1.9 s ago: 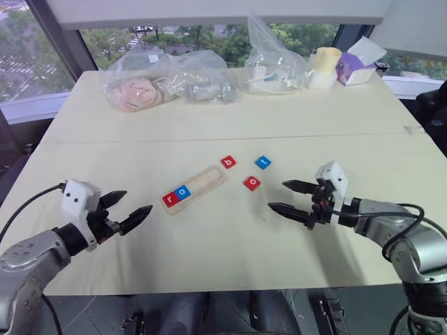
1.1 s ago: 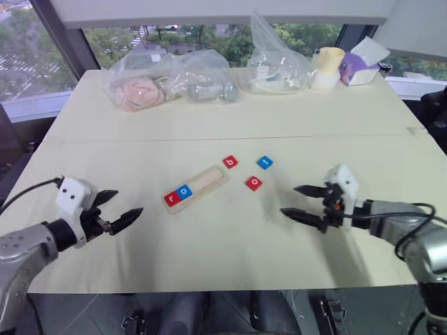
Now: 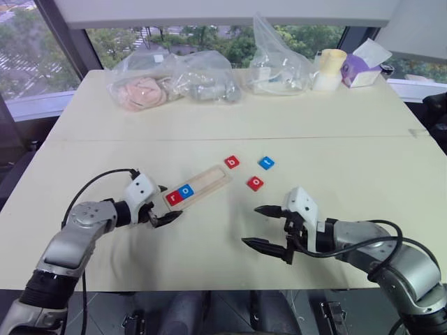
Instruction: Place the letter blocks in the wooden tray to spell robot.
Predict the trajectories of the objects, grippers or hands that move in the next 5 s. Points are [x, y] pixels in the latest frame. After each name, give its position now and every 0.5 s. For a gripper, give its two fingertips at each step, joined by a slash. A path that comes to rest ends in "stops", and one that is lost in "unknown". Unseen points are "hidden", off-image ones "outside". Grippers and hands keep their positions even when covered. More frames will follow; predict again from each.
wooden tray: [197, 189] [198, 190] [207, 202] [216, 206] [217, 208] [216, 208] [215, 208] stops
red letter r block: [174, 198] [176, 200] [181, 205] [190, 204] [192, 204] [190, 204] [189, 204] [186, 204] stops
blue letter o block: [186, 191] [187, 193] [196, 202] [205, 204] [206, 205] [204, 205] [203, 205] stops
red letter b block: [232, 162] [232, 162] [232, 162] [231, 162] [228, 162] [226, 162] [238, 165] [270, 172] [298, 189] [290, 198] [287, 202]
red letter o block: [256, 184] [256, 184] [256, 184] [255, 183] [251, 182] [249, 182] [247, 182] [244, 181] stops
blue letter t block: [267, 163] [267, 163] [267, 163] [265, 163] [262, 162] hidden [258, 162] [254, 161] stops
left gripper: [168, 188]/[183, 211] [172, 191]/[186, 211] [180, 195]/[184, 221] [192, 194]/[191, 220] [188, 192]/[186, 220] [168, 172]/[176, 197] [167, 158]/[185, 179] [187, 161]/[205, 184] [205, 163]/[222, 188] [205, 167]/[220, 193] [199, 182]/[210, 211]
right gripper: [254, 209]/[241, 239] [255, 207]/[242, 235] [278, 190]/[262, 213] [280, 193]/[263, 214] [278, 189]/[260, 210] [245, 166]/[230, 183] [235, 156]/[225, 168] [271, 166]/[260, 172] [302, 186]/[290, 186] [300, 180]/[283, 188] [299, 184]/[284, 203]

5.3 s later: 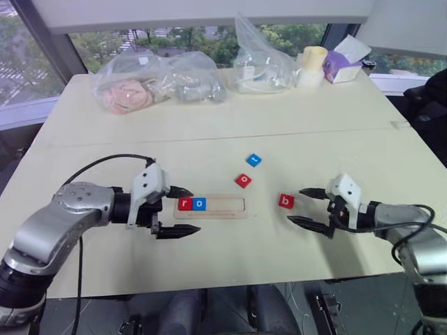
red letter b block: [287, 202] [282, 199] [252, 198] [213, 202] stops
red letter o block: [244, 181] [243, 180] [242, 180] hidden hidden [244, 180] [243, 180] [243, 176] [256, 184] [271, 195] [280, 201]
left gripper: [193, 195]/[201, 228] [180, 196]/[190, 227] [165, 197]/[176, 228] [160, 203]/[172, 233] [164, 203]/[177, 233] [167, 193]/[181, 221] [174, 170]/[191, 196] [177, 165]/[194, 191] [185, 171]/[200, 198] [196, 177]/[208, 207] [201, 186]/[209, 219]
right gripper: [299, 191]/[287, 217] [287, 189]/[281, 208] [253, 191]/[250, 205] [213, 193]/[211, 209] [213, 190]/[210, 211] [228, 163]/[219, 188] [246, 169]/[228, 183] [249, 172]/[236, 180] [261, 175]/[251, 184] [277, 180]/[267, 190] [290, 182]/[281, 201]

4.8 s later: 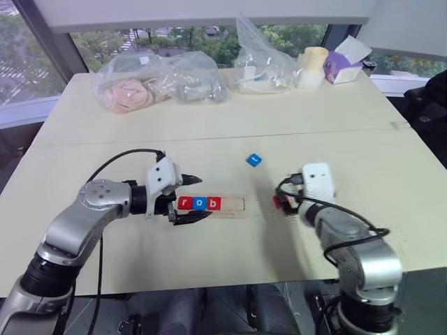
red letter o block: [280, 201] [279, 200] [282, 201] [257, 196] [230, 197] [227, 201] [227, 200] [228, 200] [231, 201] stops
left gripper: [203, 181]/[213, 212] [198, 193]/[203, 228] [184, 195]/[193, 230] [172, 191]/[182, 222] [170, 190]/[181, 221] [173, 189]/[185, 220] [176, 189]/[187, 219] [177, 188]/[189, 219] stops
right gripper: [286, 182]/[277, 193] [295, 181]/[288, 211] [278, 193]/[279, 214] [257, 189]/[255, 204] [230, 189]/[226, 205] [225, 192]/[222, 210] [224, 191]/[222, 208] [223, 191]/[222, 206] [226, 189]/[224, 207] [226, 184]/[222, 214] [234, 184]/[229, 215]

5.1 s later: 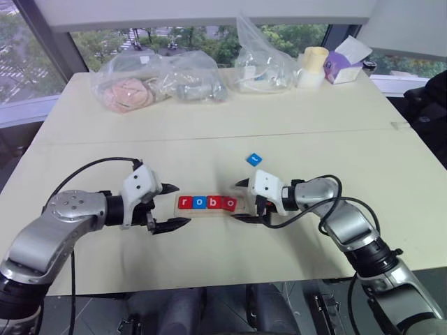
blue letter t block: [254, 160] [254, 160] [253, 160] [255, 158] [271, 161] [280, 193] [277, 198] [264, 198] [250, 198] [244, 202] [241, 201]
left gripper: [180, 188]/[191, 219] [179, 189]/[191, 219] [179, 178]/[193, 206] [176, 156]/[194, 181] [191, 169]/[207, 195] [208, 184]/[221, 213] [205, 186]/[214, 216] [199, 190]/[207, 222] [192, 195]/[200, 227] [192, 199]/[201, 231] [193, 203]/[205, 234]
right gripper: [235, 184]/[230, 215] [237, 177]/[231, 207] [252, 154]/[238, 177] [258, 151]/[245, 161] [272, 153]/[261, 161] [288, 181]/[272, 185] [302, 166]/[278, 183] [278, 176]/[263, 192] [255, 186]/[248, 202] [245, 194]/[243, 209] [242, 193]/[240, 208]

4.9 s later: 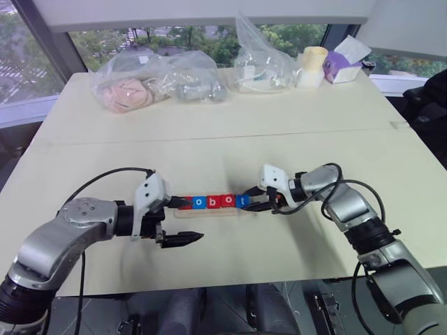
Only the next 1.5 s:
left gripper: [192, 204]/[204, 234] [195, 200]/[207, 231] [192, 199]/[205, 229] [180, 200]/[194, 229]
right gripper: [243, 193]/[242, 208] [236, 192]/[235, 207] [236, 185]/[233, 207] [251, 163]/[242, 190]

